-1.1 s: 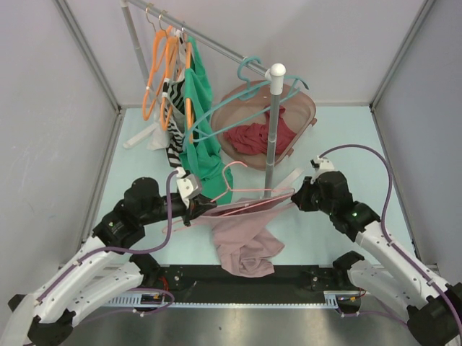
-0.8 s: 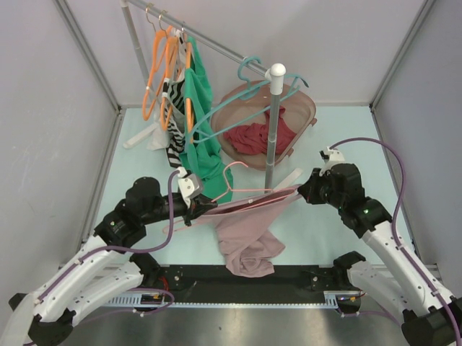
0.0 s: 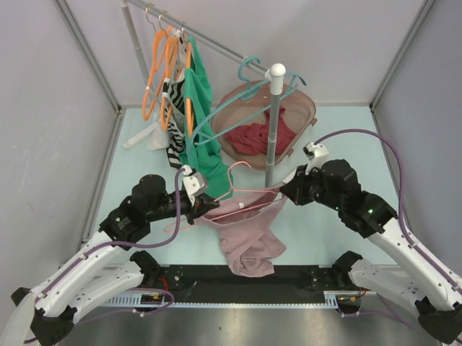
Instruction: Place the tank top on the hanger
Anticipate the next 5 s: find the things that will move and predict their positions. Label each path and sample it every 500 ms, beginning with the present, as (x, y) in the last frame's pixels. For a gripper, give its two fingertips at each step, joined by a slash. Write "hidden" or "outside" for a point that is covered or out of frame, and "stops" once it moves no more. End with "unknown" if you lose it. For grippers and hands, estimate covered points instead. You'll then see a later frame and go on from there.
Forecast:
dusty pink tank top: (248, 233) (246, 232) (243, 229) (237, 224) (236, 209) (236, 192) (238, 175) (245, 164) (247, 163) (246, 167) (246, 167)
pink hanger: (230, 202) (229, 201) (224, 199) (213, 192) (215, 175) (223, 154) (231, 134) (246, 118) (249, 116) (246, 118) (246, 119)
robot's left gripper: (219, 203)/(219, 203) (218, 202)/(218, 202) (216, 203)/(216, 203) (200, 194)/(200, 194) (191, 182)/(191, 182) (207, 168)/(207, 168) (219, 133)/(219, 133) (238, 111)/(238, 111) (242, 123)/(242, 123) (225, 110)/(247, 130) (185, 102)/(212, 122)
robot's right gripper: (282, 188)/(282, 188) (267, 194)/(274, 191) (267, 190)/(290, 181) (286, 178)/(311, 172) (289, 179)/(313, 174) (291, 178)/(315, 173) (294, 180)/(318, 175) (295, 181)/(319, 175) (296, 182)/(320, 176) (296, 182)/(320, 176) (304, 174)/(329, 171)

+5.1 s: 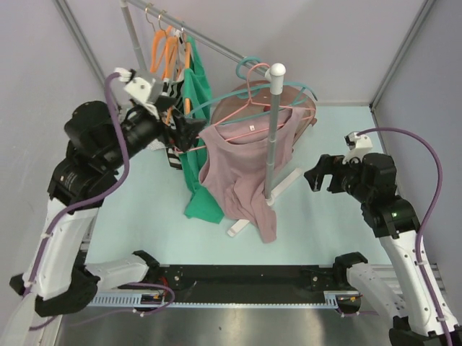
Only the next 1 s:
robot's left gripper: (179, 100)/(206, 119) (114, 146)/(142, 141) (120, 168)/(146, 162)
robot's right gripper: (306, 173)/(331, 171) (329, 157)/(353, 162) (333, 154)/(357, 160)

